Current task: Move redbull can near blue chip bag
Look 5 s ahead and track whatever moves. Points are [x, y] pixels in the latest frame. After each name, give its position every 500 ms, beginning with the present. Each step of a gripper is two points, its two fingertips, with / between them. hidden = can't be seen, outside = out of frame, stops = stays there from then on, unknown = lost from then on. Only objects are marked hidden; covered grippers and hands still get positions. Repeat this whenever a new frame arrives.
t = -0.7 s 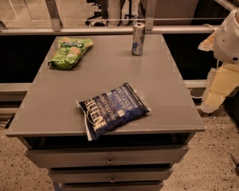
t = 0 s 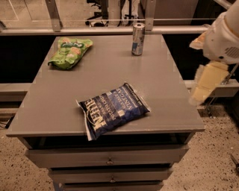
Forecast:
Red Bull can: [138, 39] [138, 39] [138, 39] [138, 39] [138, 39] [138, 39] [141, 36] [146, 32] [150, 27] [148, 27] [146, 30]
robot gripper: [193, 103]/[191, 45] [177, 87]/[179, 40] [161, 72]/[166, 34] [147, 60]/[156, 30] [138, 57]/[149, 29] [129, 53]/[140, 29] [131, 46]/[140, 28] [138, 37]/[143, 25] [144, 29]/[146, 23] [142, 28]/[144, 23] [140, 32]/[143, 25]

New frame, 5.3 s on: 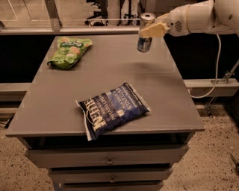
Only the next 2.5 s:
Red Bull can: [146, 32] [146, 44] [145, 57] [140, 66] [139, 70] [138, 71]
robot gripper: [140, 34]/[142, 28] [141, 45]/[143, 38] [139, 59]/[142, 51] [134, 67]/[137, 59] [132, 73]/[138, 60] [131, 78]/[140, 56]

